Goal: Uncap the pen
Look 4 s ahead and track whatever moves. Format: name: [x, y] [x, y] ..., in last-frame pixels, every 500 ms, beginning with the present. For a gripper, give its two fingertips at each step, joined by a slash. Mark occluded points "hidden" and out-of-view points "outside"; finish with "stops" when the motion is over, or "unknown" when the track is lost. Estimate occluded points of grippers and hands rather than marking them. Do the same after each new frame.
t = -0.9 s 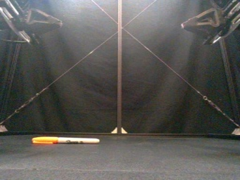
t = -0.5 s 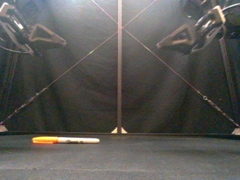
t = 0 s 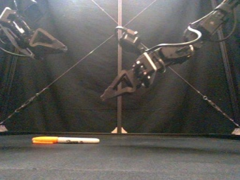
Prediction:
marker pen with orange cap: [65, 141] [65, 141] [66, 140] [72, 129] [81, 107] [89, 82] [94, 65] stops
robot's left gripper: [58, 47]/[57, 46] [60, 49]/[55, 43] [61, 52]/[54, 42] [61, 53]/[55, 43] [66, 57]/[61, 48] [68, 59]/[64, 49] [73, 60]/[70, 48] [74, 66]/[72, 54] [73, 62]/[72, 57]
robot's right gripper: [108, 83]/[108, 85] [94, 104]/[97, 106] [92, 122]/[94, 122] [98, 126]/[99, 126] [108, 83]/[109, 86] [118, 66]/[117, 69] [118, 61]/[118, 64] [119, 58]/[118, 61] [121, 58]/[121, 62]

